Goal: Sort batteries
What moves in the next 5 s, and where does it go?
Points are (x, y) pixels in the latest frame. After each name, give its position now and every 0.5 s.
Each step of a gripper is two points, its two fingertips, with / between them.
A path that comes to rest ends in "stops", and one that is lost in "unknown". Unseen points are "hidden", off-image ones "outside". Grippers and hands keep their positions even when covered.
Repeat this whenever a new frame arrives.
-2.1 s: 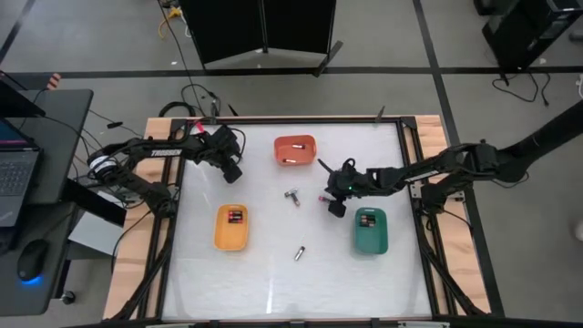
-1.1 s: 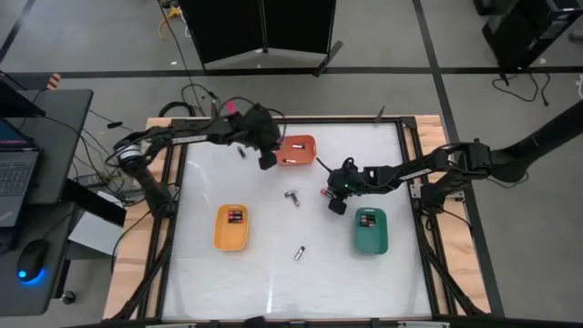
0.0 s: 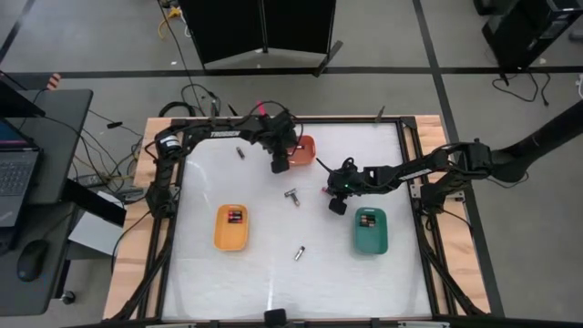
red and black battery: (329, 191) (327, 194) (326, 196) (324, 201) (321, 205) (320, 205) (322, 203) (324, 199) (326, 195) (325, 197) (322, 203)
robot's left gripper: (286, 153)/(286, 157) (292, 152)/(292, 156) (297, 144)/(297, 146) (291, 159)/(291, 160) (286, 167)/(287, 168) stops
robot's right gripper: (328, 189)/(328, 189) (328, 191)/(328, 191) (327, 193)/(327, 192) (323, 198)/(323, 197) (335, 181)/(337, 178) (342, 179)/(348, 175) (342, 180)/(345, 177) (339, 190)/(340, 188) (338, 197)/(338, 194) stops

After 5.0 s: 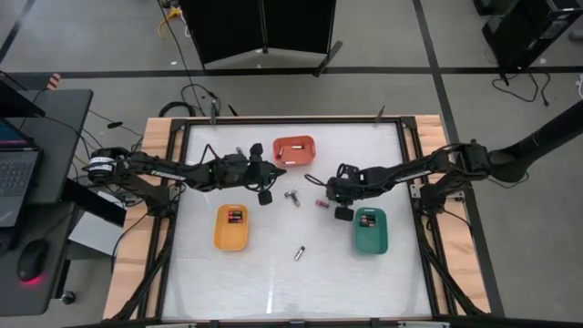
red and black battery: (322, 203) (321, 208) (321, 207) (322, 203) (325, 197) (329, 190) (332, 181) hidden hidden hidden hidden
robot's right gripper: (337, 196)/(337, 194) (357, 218)/(357, 215) (375, 231)/(375, 228) (373, 231)/(373, 226) (367, 228)/(366, 223) (341, 202)/(341, 201) (333, 184)/(334, 178) (331, 180)/(333, 176) (329, 184)/(330, 182) (341, 164)/(341, 164) (353, 158)/(355, 152)

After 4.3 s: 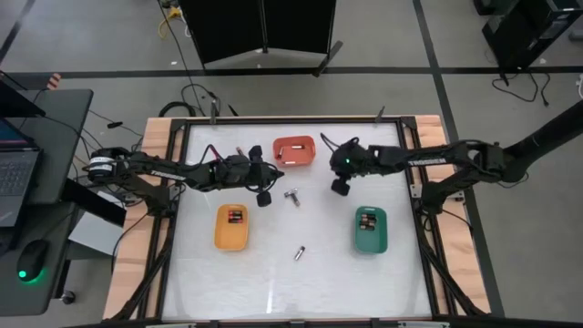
robot's right gripper: (332, 171)/(332, 169) (352, 160)/(353, 155) (353, 162)/(355, 156) (353, 162)/(353, 159) (336, 154)/(337, 151) (304, 151)/(304, 149) (302, 155)/(303, 151) (302, 155)/(302, 151) (304, 155)/(304, 151) (326, 163)/(326, 162) (341, 169)/(343, 164)

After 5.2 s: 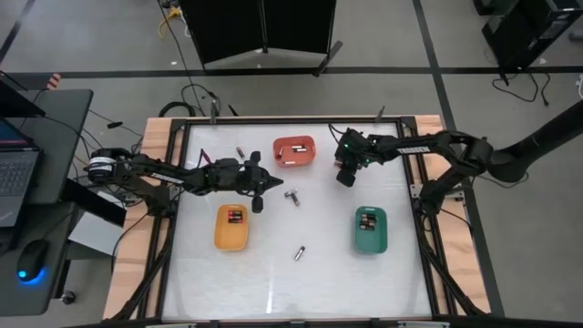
red and black battery: (340, 166) (330, 170) (320, 174) (312, 177) (312, 177) (312, 178) (311, 177) hidden hidden hidden hidden
robot's left gripper: (283, 181)/(283, 182) (284, 180)/(284, 181) (293, 177)/(293, 178) (303, 171)/(303, 179) (312, 172)/(312, 183) (313, 176)/(313, 180) (316, 177)/(316, 181) (285, 179)/(285, 183) (243, 218)/(243, 221) (239, 223)/(240, 226) (240, 226)/(240, 229)
robot's right gripper: (340, 170)/(343, 164) (340, 170)/(341, 167) (311, 173)/(312, 170) (308, 181)/(308, 177) (308, 180)/(308, 177) (308, 180)/(308, 176) (308, 185)/(309, 170) (315, 178)/(316, 171) (317, 175)/(317, 175) stops

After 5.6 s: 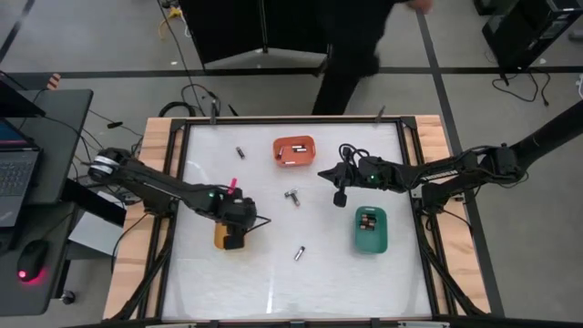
silver and black battery: (291, 192) (291, 192) (291, 192) (291, 192) (290, 191) (287, 187) (284, 183) stops
robot's left gripper: (243, 220)/(243, 226) (271, 209)/(271, 210) (278, 189)/(278, 189) (277, 188)/(277, 188) (277, 188)/(277, 189) (277, 188)/(277, 189) (277, 190)/(277, 190) (277, 193)/(277, 194) (277, 193)/(277, 193) (277, 193)/(277, 194) (276, 200)/(276, 201)
robot's right gripper: (318, 174)/(318, 174) (315, 176)/(315, 176) (302, 193)/(302, 192) (295, 204)/(299, 197) (295, 200)/(298, 194) (298, 199)/(300, 197) (301, 200)/(302, 197) (335, 216)/(336, 213) (369, 234)/(370, 231) (367, 235)/(367, 232) (363, 230)/(365, 222)

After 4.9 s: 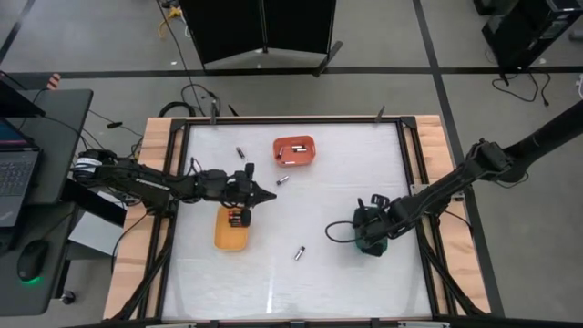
silver and black battery: (300, 253) (300, 253) (300, 253) (300, 253) (299, 251) (299, 250) hidden hidden hidden (298, 159) (298, 159)
robot's left gripper: (276, 197)/(276, 197) (273, 210)/(273, 211) (272, 209)/(272, 210) (270, 210)/(270, 211) (270, 210)/(270, 211) (270, 201)/(270, 202) (271, 193)/(271, 194) (272, 190)/(272, 190) (272, 190)/(272, 190) (272, 188)/(272, 188) (257, 169)/(257, 169)
robot's right gripper: (365, 231)/(366, 224) (337, 232)/(337, 224) (308, 250)/(305, 242) (306, 256)/(302, 248) (304, 254)/(302, 248) (305, 229)/(304, 226) (306, 162)/(306, 159) (302, 152)/(302, 149) (302, 155)/(302, 150) (307, 160)/(307, 158) (326, 178)/(326, 178)

